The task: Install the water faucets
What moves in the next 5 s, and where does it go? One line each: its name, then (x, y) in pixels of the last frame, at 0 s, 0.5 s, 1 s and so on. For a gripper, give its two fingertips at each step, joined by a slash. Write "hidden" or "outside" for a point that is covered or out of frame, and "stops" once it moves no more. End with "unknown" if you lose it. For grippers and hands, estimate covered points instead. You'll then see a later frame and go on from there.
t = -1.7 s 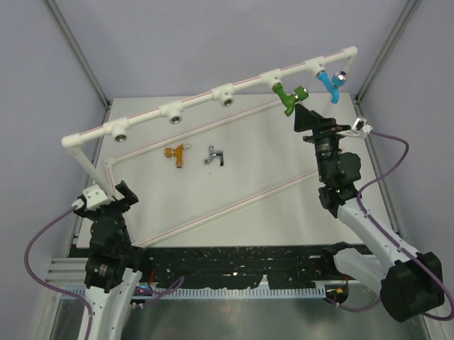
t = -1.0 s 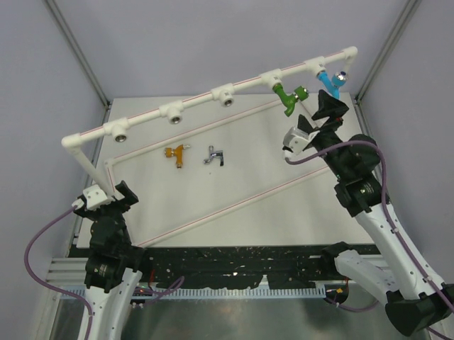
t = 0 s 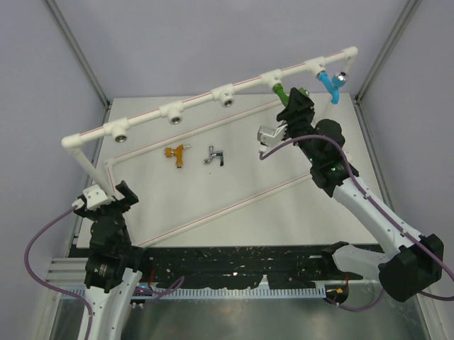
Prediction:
robot's right gripper: (289, 101)/(291, 89) (282, 103)/(292, 99) (287, 95)/(286, 100) (310, 99)/(319, 105) (299, 100)/(334, 79) (293, 116)/(302, 90) (288, 110)/(292, 89) (282, 102)/(289, 95) (286, 94)/(291, 96) (305, 89)/(317, 94) (312, 101)/(344, 82)

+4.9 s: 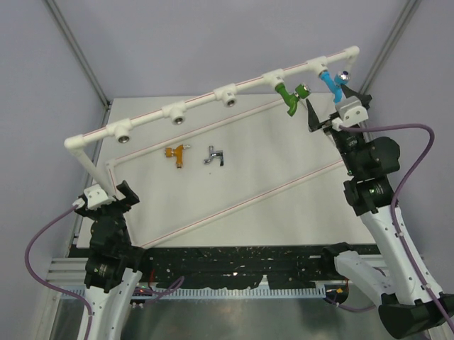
green faucet: (292, 98) (291, 98) (290, 99) (288, 100) (287, 99) (287, 98) (287, 98) (287, 98) (284, 96) (280, 93) (279, 94)
robot's right gripper: (308, 99)/(341, 84) (306, 108)/(315, 86) (298, 102)/(300, 86) (286, 104)/(297, 97) (285, 98)/(287, 102) (308, 104)/(329, 106) (302, 113)/(324, 92) (288, 114)/(292, 95) (286, 98)/(289, 92) (289, 91)/(292, 90) (292, 108)/(317, 97)

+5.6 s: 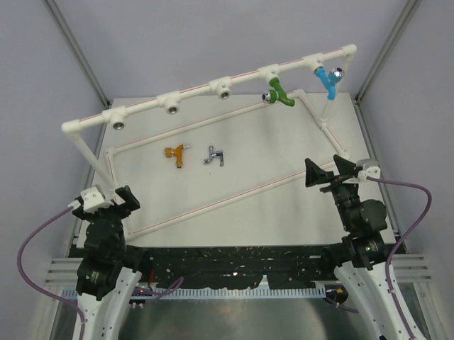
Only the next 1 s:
robot's right gripper: (307, 158)/(334, 155) (316, 172)/(343, 172) (321, 174)/(350, 175)

